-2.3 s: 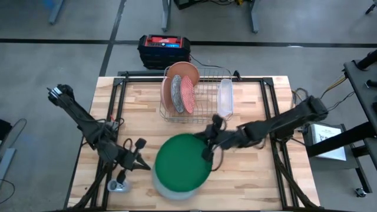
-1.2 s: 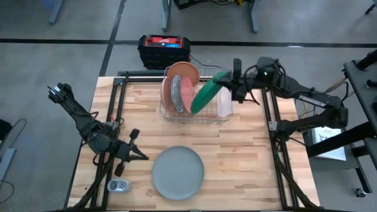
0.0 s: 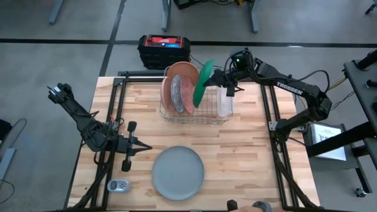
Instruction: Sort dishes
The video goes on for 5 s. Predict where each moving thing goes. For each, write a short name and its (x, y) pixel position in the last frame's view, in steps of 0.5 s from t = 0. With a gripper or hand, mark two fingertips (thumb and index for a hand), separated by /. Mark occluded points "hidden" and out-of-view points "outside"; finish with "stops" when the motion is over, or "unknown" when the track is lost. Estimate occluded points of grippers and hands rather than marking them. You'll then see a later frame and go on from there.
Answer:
green plate: (203, 84) (203, 86) (203, 87) (200, 89) (199, 90) (200, 90) (201, 90) (201, 90) (202, 90) stops
human hand: (233, 211)/(230, 211) (239, 211)/(236, 210) (240, 211)/(237, 210) (223, 211)/(218, 211) (215, 211)/(209, 210) (217, 211)/(211, 207) (219, 211)/(213, 203) (220, 211)/(215, 201) (221, 211)/(216, 203) (224, 211)/(219, 205) (226, 211)/(220, 206)
robot's right gripper: (203, 86)/(203, 86) (204, 89)/(204, 89) (204, 90)/(204, 90) (200, 93)/(200, 93) (198, 95)/(198, 95) (198, 96)/(197, 95) (198, 96)/(196, 94) (198, 92)/(195, 89) (199, 98)/(195, 95) (201, 92)/(195, 88) (202, 99)/(194, 95)

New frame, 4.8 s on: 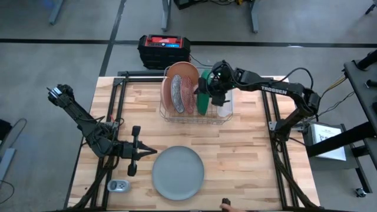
large gray plate: (178, 173) (178, 173) (178, 173) (178, 173) (178, 173) (178, 173) (178, 173) (178, 173) (176, 171) (174, 169) (172, 165)
robot's left gripper: (157, 152)/(157, 152) (157, 152)/(157, 152) (158, 145)/(158, 145) (159, 160)/(159, 160) (156, 175)/(156, 175) (153, 183)/(153, 183) (153, 185)/(153, 185) (153, 184)/(153, 184) (154, 183)/(154, 183) stops
robot's right gripper: (201, 98)/(194, 94) (205, 91)/(197, 87) (222, 68)/(221, 58) (227, 94)/(234, 89) (222, 137)/(227, 133) (220, 151)/(224, 147) (216, 133)/(220, 131) (228, 121)/(229, 121) (214, 151)/(215, 150) (202, 169)/(206, 166) (199, 165)/(204, 160)

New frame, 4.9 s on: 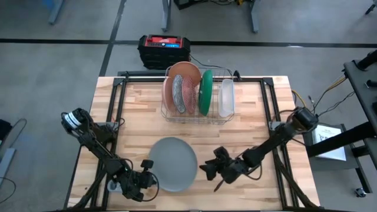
large gray plate: (173, 164) (169, 165) (168, 163) (168, 160) (166, 160) (164, 159) (169, 157) (188, 130) (200, 94) (203, 89) (202, 103)
robot's left gripper: (156, 183)/(156, 183) (156, 183)/(156, 183) (157, 183)/(157, 183) (157, 183)/(157, 183) (157, 183)/(157, 183) (157, 185)/(157, 185) (157, 189)/(157, 189) (157, 174)/(157, 174) (150, 152)/(150, 152) (149, 145)/(149, 145) (149, 138)/(149, 138)
robot's right gripper: (200, 166)/(205, 162) (192, 163)/(197, 158) (194, 163)/(199, 157) (195, 162)/(201, 157) (185, 161)/(190, 156) (182, 159)/(184, 158) (191, 155)/(191, 154) (224, 136)/(224, 136) (230, 96)/(230, 96) (231, 94)/(231, 94) (225, 100)/(225, 100)

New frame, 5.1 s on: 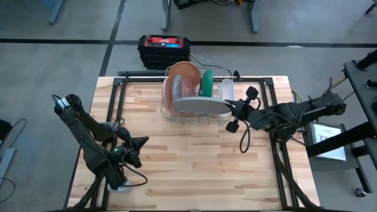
green plate: (206, 92) (218, 94) (218, 92) (218, 92) (218, 92) (218, 92) (218, 92) (218, 92) (218, 92) (215, 92) (211, 92)
large gray plate: (202, 105) (199, 109) (202, 114) (198, 112) (194, 111) (190, 110) (189, 109) stops
robot's right gripper: (224, 102)/(224, 102) (219, 106)/(220, 105) (214, 107)/(216, 104) (207, 107)/(210, 103) (227, 101)/(229, 99) (214, 105)/(214, 105) (226, 98)/(226, 98) (249, 92)/(249, 92) (240, 92)/(240, 92) (230, 87)/(230, 87) (221, 87)/(221, 87)

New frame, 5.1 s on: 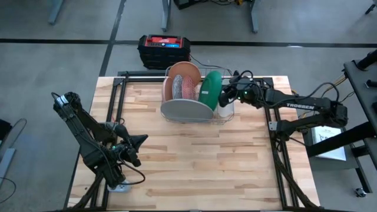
robot's left gripper: (148, 135)/(148, 135) (148, 135)/(148, 135) (148, 135)/(148, 135) (161, 158)/(161, 158) (160, 157)/(160, 157) (149, 135)/(149, 135) (143, 116)/(143, 116) (127, 90)/(127, 90) (122, 80)/(122, 80) (125, 79)/(125, 79) (126, 79)/(126, 79)
robot's right gripper: (220, 86)/(220, 86) (212, 84)/(212, 84) (222, 86)/(222, 86) (217, 116)/(217, 116) (230, 125)/(230, 125) (236, 123)/(236, 123) stops

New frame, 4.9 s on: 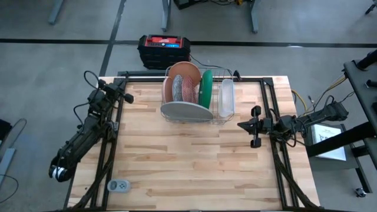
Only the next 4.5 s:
robot's right gripper: (237, 124)/(237, 124) (241, 121)/(241, 121) (241, 132)/(241, 132) (239, 129)/(239, 129) stops

